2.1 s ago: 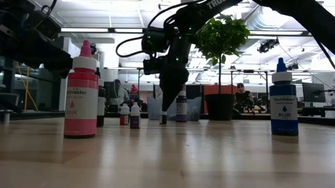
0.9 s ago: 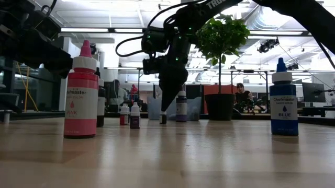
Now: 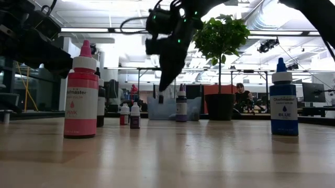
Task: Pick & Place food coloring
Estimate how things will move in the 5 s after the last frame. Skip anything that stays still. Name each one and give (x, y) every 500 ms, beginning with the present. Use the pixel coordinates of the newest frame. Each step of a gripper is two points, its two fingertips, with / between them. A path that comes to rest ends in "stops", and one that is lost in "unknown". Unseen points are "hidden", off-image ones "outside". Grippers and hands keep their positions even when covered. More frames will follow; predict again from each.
small dark bottle with white cap: (161, 96) (167, 93) (173, 91) (181, 94) (187, 104) (187, 113) stops
robot's right gripper: (160, 90)/(161, 90) (158, 57)/(159, 58) (172, 71)/(173, 71) (177, 90)/(179, 90) (185, 102)/(187, 102) (186, 109)/(188, 108) (184, 109)/(188, 108) (182, 93)/(185, 94) (177, 73)/(180, 74) (176, 68)/(176, 71) (179, 86)/(179, 87)

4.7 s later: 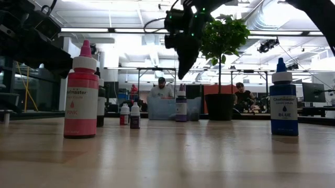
large violet food coloring bottle: (181, 104) (181, 104) (181, 104) (181, 104) (181, 104) (180, 104) (178, 103) (170, 96) (154, 72) (146, 44) (155, 61)
robot's right gripper: (179, 77)/(179, 79) (179, 88)/(180, 90) (180, 92)/(182, 93) (179, 94)/(180, 96) (179, 95)/(180, 95) (179, 95)/(180, 95) (177, 94)/(178, 95) (170, 84)/(171, 86) (156, 57)/(158, 60) (150, 32)/(152, 35) (157, 50)/(159, 52)

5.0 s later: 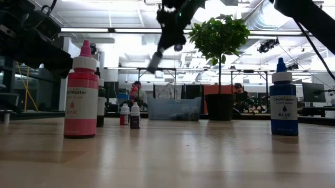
large violet food coloring bottle: (155, 61) (159, 88) (161, 100) (161, 103) stops
robot's right gripper: (157, 50)/(159, 52) (159, 80)/(161, 81) (161, 92)/(164, 92) (161, 93)/(164, 93) (159, 92)/(163, 92) (152, 72)/(156, 73) (144, 31)/(147, 36) (161, 21)/(160, 28) (151, 68)/(154, 73) (136, 91)/(139, 96) (138, 104)/(141, 105)

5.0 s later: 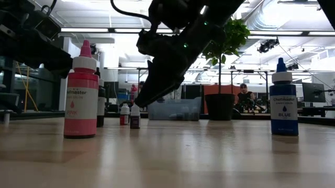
small purple bottle with white cap: (135, 116) (135, 116) (135, 116) (135, 116) (135, 115) (136, 105) (137, 96) (152, 62) (167, 53) (177, 73) (177, 91)
robot's right gripper: (138, 104)/(141, 105) (137, 109)/(140, 110) (134, 109)/(138, 110) (134, 109)/(137, 110) (135, 109)/(136, 110) (135, 109)/(136, 109) (138, 89)/(138, 89) (151, 54)/(152, 55) (169, 42)/(170, 42) (175, 73)/(176, 73) (175, 89)/(177, 90)

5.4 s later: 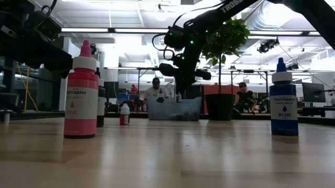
small purple bottle with white cap: (178, 99) (179, 104) (179, 107) (180, 109) stops
robot's right gripper: (177, 94)/(179, 94) (178, 98)/(180, 98) (178, 100)/(180, 101) (180, 106)/(182, 106) (178, 109)/(180, 109) (176, 109)/(182, 110) (173, 103)/(180, 104) (175, 77)/(182, 78) (170, 29)/(175, 33) (172, 2)/(176, 7) (156, 0)/(156, 6)

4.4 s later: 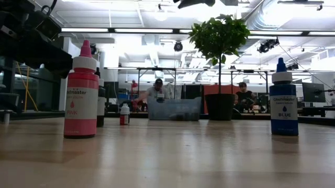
robot's right gripper: (172, 4)/(176, 9) outside/(159, 3) (153, 34)/(154, 38) (141, 68)/(141, 72) (138, 83)/(138, 85) (134, 95)/(136, 96) (130, 97)/(133, 99) (126, 100)/(131, 103) (125, 103)/(130, 105) (122, 103)/(128, 105) (121, 107)/(127, 109)

